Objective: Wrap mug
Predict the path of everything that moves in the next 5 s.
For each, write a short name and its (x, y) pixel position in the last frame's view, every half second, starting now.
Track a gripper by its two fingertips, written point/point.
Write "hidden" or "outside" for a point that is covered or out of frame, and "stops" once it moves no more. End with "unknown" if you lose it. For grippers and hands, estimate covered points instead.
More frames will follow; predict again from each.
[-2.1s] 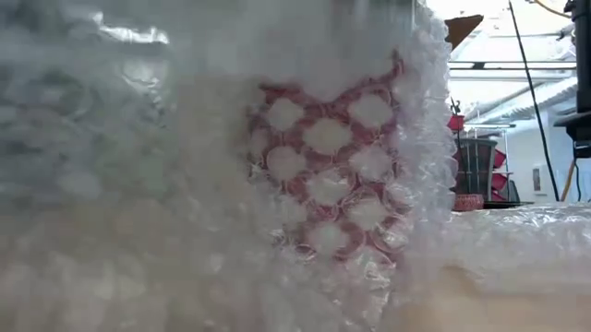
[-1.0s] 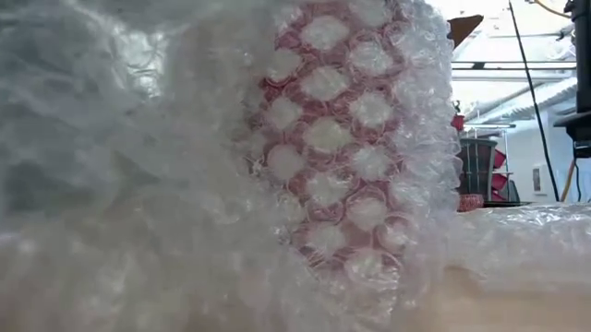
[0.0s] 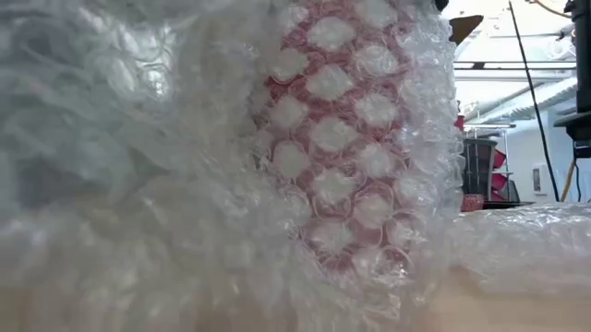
red lattice-patterned mug: (337, 131) (337, 131) (337, 131) (338, 131) (340, 133) (341, 125) (336, 97) hidden hidden hidden hidden
bubble wrap sheet: (232, 159) (232, 159) (232, 159) (232, 159) (233, 161) (240, 153) (270, 118) (372, 6) hidden hidden hidden
right gripper: outside outside outside (366, 75)/(392, 73) (372, 157)/(385, 143) (361, 140)/(375, 132) (368, 92)/(380, 90) outside outside outside outside

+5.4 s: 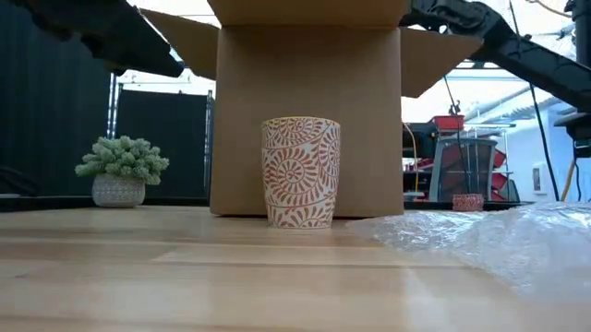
left gripper: (169, 50)/(182, 71) (166, 50)/(180, 72) (163, 50)/(178, 73) (153, 26)/(171, 58) (143, 2)/(163, 42) (160, 14)/(172, 65) (223, 68)/(225, 108) (229, 71)/(232, 108) stops
right gripper: (346, 51)/(356, 55) outside outside outside outside (536, 118)/(547, 114) (499, 207)/(510, 208) (493, 208)/(504, 210) (496, 211)/(505, 212) stops

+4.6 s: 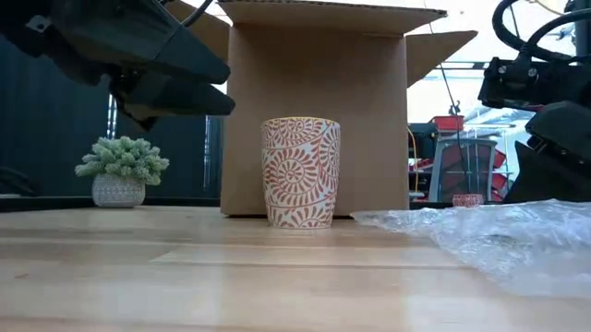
bubble wrap sheet: (507, 239) (503, 235) (499, 231) (489, 247) (489, 247) (489, 247) (489, 247) (466, 262) (435, 268) (420, 270) (392, 272)
left gripper: (229, 73)/(234, 107) (229, 73)/(234, 107) (228, 73)/(234, 107) (225, 72)/(232, 107) (220, 70)/(229, 106) (217, 68)/(228, 106) (217, 68)/(227, 106) (217, 68)/(227, 106) (229, 23)/(241, 51) outside (525, 14)/(476, 39)
right gripper: (500, 210)/(509, 212) (498, 208)/(508, 209) (497, 205)/(506, 206) (477, 203)/(487, 205) (547, 149)/(566, 148) (585, 179)/(589, 171) (589, 209)/(585, 201) (589, 216)/(589, 210) (589, 214)/(589, 208) stops

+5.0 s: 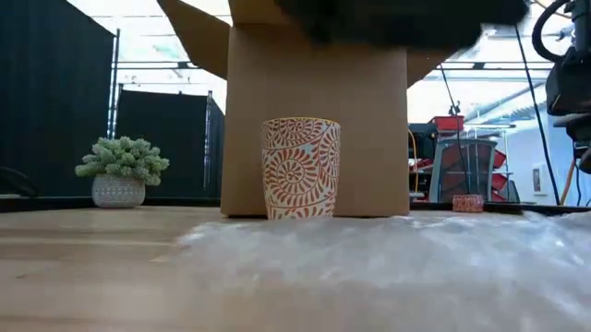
bubble wrap sheet: (392, 272) (342, 261) (356, 235) (300, 171) (295, 152) (295, 139) (298, 124) (299, 150) (297, 203) (296, 257) (295, 267)
open cardboard box: (317, 106) (317, 106) (317, 106) (317, 106) (317, 106) (317, 106) (317, 106) (317, 106) (317, 106) (317, 106) (302, 109)
left gripper: (525, 14)/(476, 39) (546, 144)/(495, 148) (565, 129)/(519, 140) outside outside outside outside outside outside (70, 139)/(83, 101) (61, 151)/(81, 129)
right gripper: (589, 210)/(589, 205) (586, 152)/(573, 134) (547, 81)/(530, 72) outside outside outside outside outside outside (418, 64)/(432, 96) (382, 94)/(398, 120)

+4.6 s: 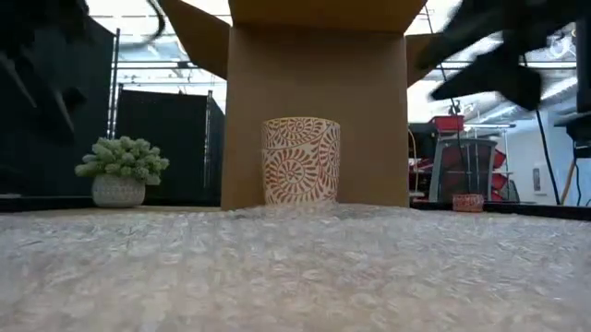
orange swirl-patterned mug: (301, 172) (306, 168) (311, 165) (319, 91) (354, 56) (357, 77) (350, 110) (343, 143) (330, 152) (315, 156) (312, 157)
open cardboard box: (317, 106) (298, 109) (280, 113) stops
left gripper: (70, 139)/(83, 101) (59, 154)/(80, 137) (48, 168)/(78, 172) (54, 160)/(81, 167) (33, 216)/(49, 215) (38, 221)/(56, 217) (51, 208)/(74, 204) (64, 196)/(92, 191) (67, 193)/(95, 188) (68, 192)/(95, 187) (47, 202)/(78, 198)
right gripper: (418, 64)/(432, 96) (373, 101)/(390, 125) (328, 138)/(347, 155) (336, 60)/(360, 87) (381, 9)/(405, 41) (384, 30)/(404, 57) (373, 66)/(391, 88) (362, 103)/(377, 118) (396, 104)/(411, 103) (442, 96)/(457, 77) (542, 205)/(556, 199)

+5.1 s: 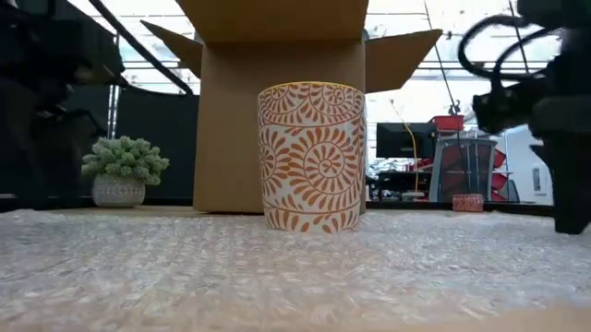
bubble wrap sheet: (295, 262) (295, 258) (295, 267) (295, 267) (316, 250) (338, 229) (341, 212) (339, 207) (337, 218) (333, 221) (329, 225)
orange swirl-patterned mug: (312, 157) (329, 158) (341, 158) stops
left gripper: (42, 205)/(74, 201) (66, 224)/(96, 219) (42, 208)/(78, 207) (38, 208)/(75, 207) (51, 202)/(84, 199) (65, 194)/(95, 191) (77, 179)/(108, 178) (123, 124)/(150, 133) (300, 60)/(277, 53) (312, 70)/(289, 71) (323, 81)/(300, 89)
right gripper: (565, 232)/(578, 231) (589, 226)/(589, 221) outside outside outside (469, 69)/(459, 60) (394, 72)/(381, 64) (348, 86)/(339, 81) (356, 100)/(346, 94) (425, 91)/(409, 84) (494, 82)/(472, 74)

